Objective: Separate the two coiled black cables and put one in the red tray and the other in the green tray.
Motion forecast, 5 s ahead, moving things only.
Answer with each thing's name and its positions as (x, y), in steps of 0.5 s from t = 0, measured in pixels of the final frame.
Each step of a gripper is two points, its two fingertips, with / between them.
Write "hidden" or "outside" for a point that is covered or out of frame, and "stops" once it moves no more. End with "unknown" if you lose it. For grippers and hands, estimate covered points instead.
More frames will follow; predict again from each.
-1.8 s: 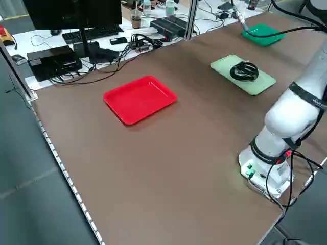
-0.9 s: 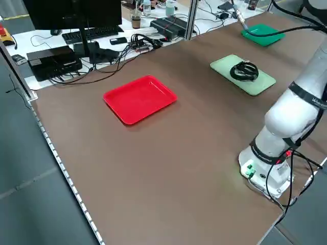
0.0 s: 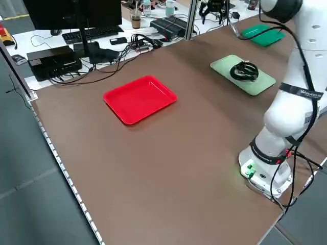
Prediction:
large coiled black cable: (244, 72) (244, 72) (244, 72) (244, 72) (243, 72) (242, 71) (240, 69) (240, 63) (247, 49) (253, 35) (258, 24)
small coiled black cable: (247, 69) (247, 69) (247, 69) (246, 69) (246, 69) (245, 69) (244, 67) (244, 62) (250, 48) (257, 35) (262, 24)
black robot gripper: (203, 24)/(220, 24) (211, 40)/(227, 40) (218, 56)/(234, 56) (224, 66)/(237, 66) (225, 67)/(235, 67) (227, 67)/(233, 67) (229, 65)/(232, 65) (230, 57)/(234, 57) (237, 44)/(240, 44) (244, 31)/(247, 31) (249, 20)/(252, 20)

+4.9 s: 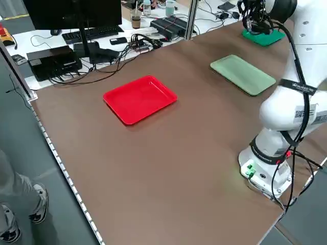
large coiled black cable: (258, 24) (258, 21) (258, 18) (258, 16) (258, 15) (258, 14) (256, 14) (240, 17) (217, 23) (193, 30) (171, 43)
small coiled black cable: (262, 24) hidden hidden hidden hidden hidden hidden hidden hidden hidden (267, 31)
black robot gripper: (249, 20)/(252, 20) (249, 18)/(252, 18) (249, 15)/(252, 15) (249, 13)/(253, 13) (249, 12)/(253, 12) (250, 11)/(253, 11) (247, 11)/(250, 11) (231, 14)/(234, 14) (206, 20)/(209, 20) (180, 28)/(184, 28) (156, 42)/(160, 42)

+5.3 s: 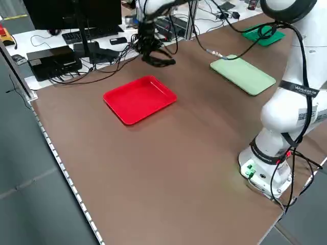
large coiled black cable: (158, 58) (147, 78) (141, 88) (138, 90) (137, 94) stops
black robot gripper: (144, 56)/(148, 56) (132, 77)/(136, 77) (126, 87)/(130, 86) (124, 90)/(128, 89) (118, 83)/(132, 80) (128, 64)/(146, 59) (150, 35)/(167, 30) (167, 13)/(184, 7) outside outside outside

